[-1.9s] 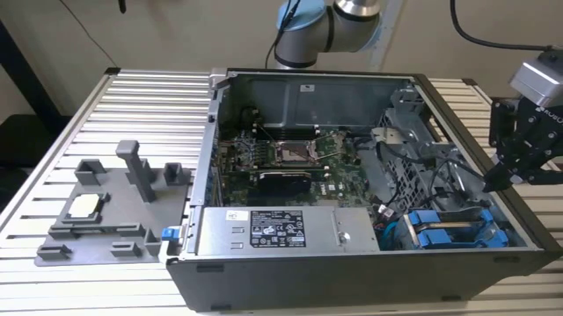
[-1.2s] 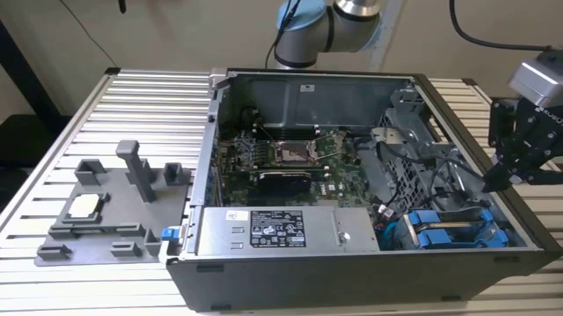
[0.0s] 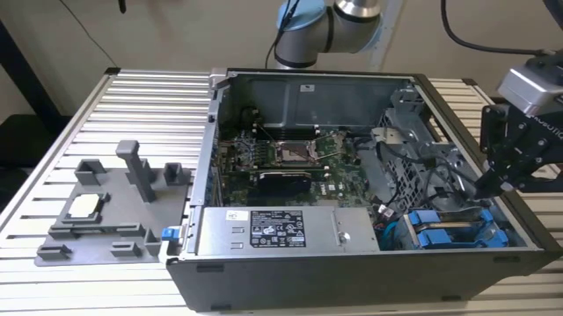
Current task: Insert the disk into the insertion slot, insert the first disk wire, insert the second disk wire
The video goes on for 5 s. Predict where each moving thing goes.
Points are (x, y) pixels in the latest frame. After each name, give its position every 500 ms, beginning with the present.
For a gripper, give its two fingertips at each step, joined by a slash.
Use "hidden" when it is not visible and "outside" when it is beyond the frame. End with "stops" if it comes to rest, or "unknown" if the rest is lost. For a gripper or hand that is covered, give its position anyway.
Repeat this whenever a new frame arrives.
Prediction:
gripper: (483, 187)/(489, 193) (478, 190)/(483, 195) (476, 191)/(481, 197) (476, 191)/(481, 197) (473, 192)/(478, 198) (473, 194)/(477, 200) stops

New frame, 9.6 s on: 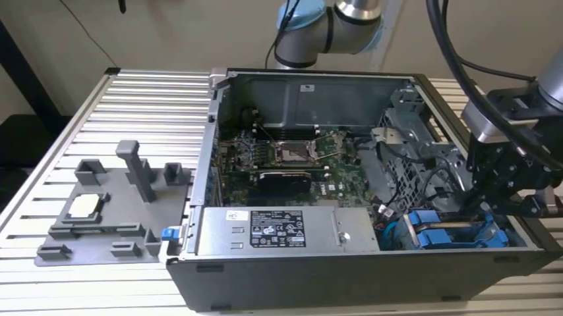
gripper: (469, 205)/(472, 211) (468, 205)/(472, 211) (468, 206)/(471, 212) (467, 207)/(471, 213) (467, 208)/(471, 214) (466, 206)/(472, 216) (469, 198)/(478, 213) (475, 190)/(484, 206) (482, 181)/(492, 196) (492, 169)/(503, 185) (497, 164)/(508, 180)

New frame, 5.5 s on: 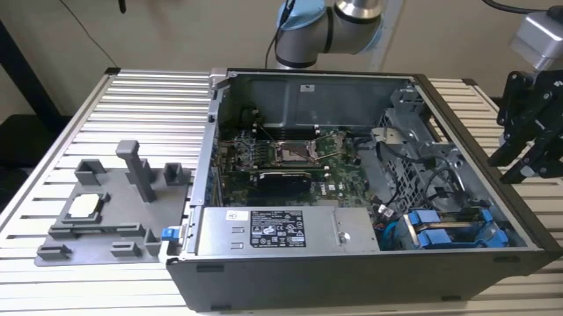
gripper: (497, 164)/(508, 180) (496, 163)/(507, 179) (491, 157)/(502, 172) (484, 149)/(495, 163) (479, 142)/(489, 156) (473, 141)/(483, 154) (462, 141)/(471, 154) (448, 141)/(457, 154) (434, 141)/(443, 154) (423, 141)/(431, 154) (416, 140)/(424, 153)

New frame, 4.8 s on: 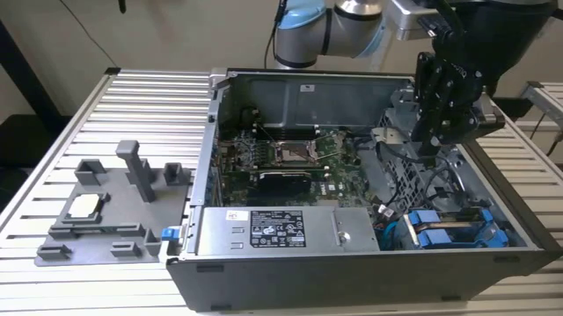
gripper: (418, 140)/(426, 153) (416, 140)/(423, 153) (417, 143)/(425, 155) (417, 143)/(426, 156) (418, 145)/(426, 157) (417, 149)/(425, 161) (418, 153)/(427, 165) (420, 156)/(428, 168) (420, 158)/(429, 170) (423, 163)/(426, 167) (424, 163)/(426, 166)

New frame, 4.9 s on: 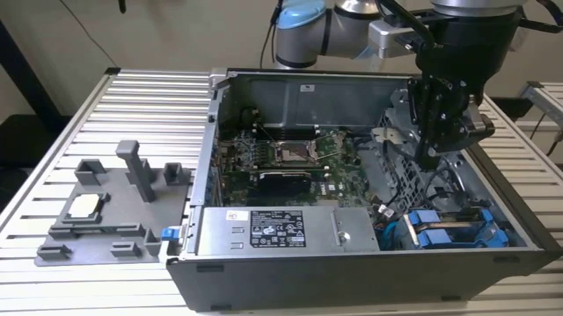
black disk power cable with connector: (410, 158) (410, 158) (411, 158) (412, 159) (416, 161) (420, 164) (424, 167) (428, 171) (430, 173) (429, 171) (427, 168)
gripper: (424, 163)/(426, 166) (424, 163)/(426, 166) (424, 164)/(426, 167) (427, 167)/(430, 170) (434, 172)/(437, 175) (442, 179)/(445, 183) (450, 187)/(453, 191) (457, 195)/(460, 199) (459, 198)/(462, 202) (458, 196)/(461, 200) (451, 186)/(454, 190)

